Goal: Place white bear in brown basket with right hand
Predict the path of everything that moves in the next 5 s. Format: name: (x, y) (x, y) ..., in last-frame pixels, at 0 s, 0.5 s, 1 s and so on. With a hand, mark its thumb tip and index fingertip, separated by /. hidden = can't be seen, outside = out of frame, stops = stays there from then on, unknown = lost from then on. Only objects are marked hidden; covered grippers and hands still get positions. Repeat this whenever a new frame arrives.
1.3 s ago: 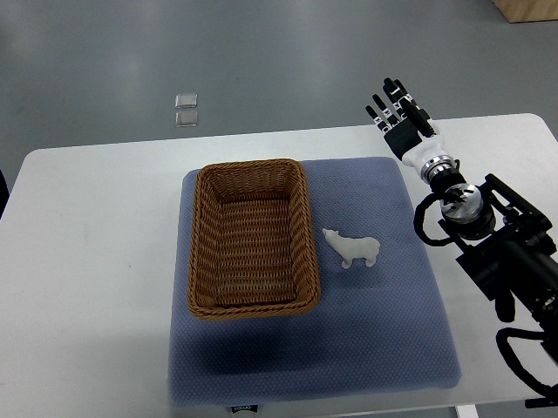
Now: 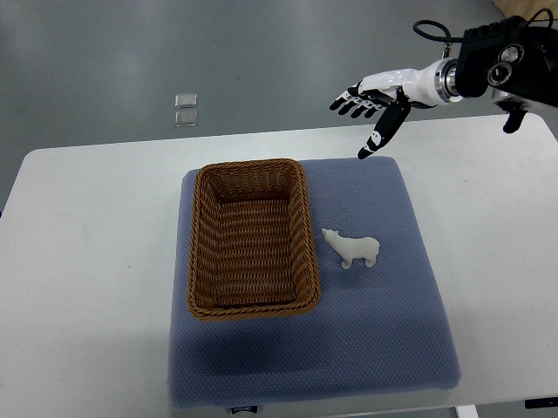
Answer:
white toy bear: (351, 248) (351, 248) (351, 248) (351, 248) (351, 248) (358, 226) (366, 145) (317, 131) (254, 180) (271, 197) (262, 204)
right robot hand: (361, 156)/(332, 108) (359, 194)/(328, 148) (357, 233)/(324, 189) (352, 247)/(328, 208) (348, 262)/(331, 226) (351, 243)/(339, 224) (359, 164)/(348, 156) (312, 151)/(300, 143) (251, 200)/(239, 189) (267, 216)/(257, 203) (260, 228)/(249, 204)

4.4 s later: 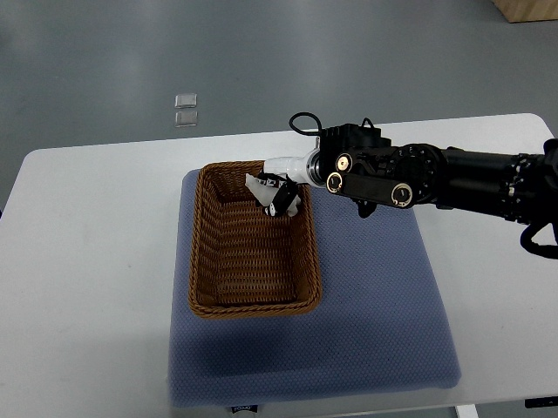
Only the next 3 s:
white toy bear: (273, 195) (264, 203) (254, 210) (245, 218) stops
right robot hand: (268, 213)/(259, 203) (262, 225)/(250, 204) (255, 237)/(242, 205) (249, 249)/(233, 206) (243, 240)/(227, 189) (236, 195)/(222, 138) (231, 138)/(220, 78)

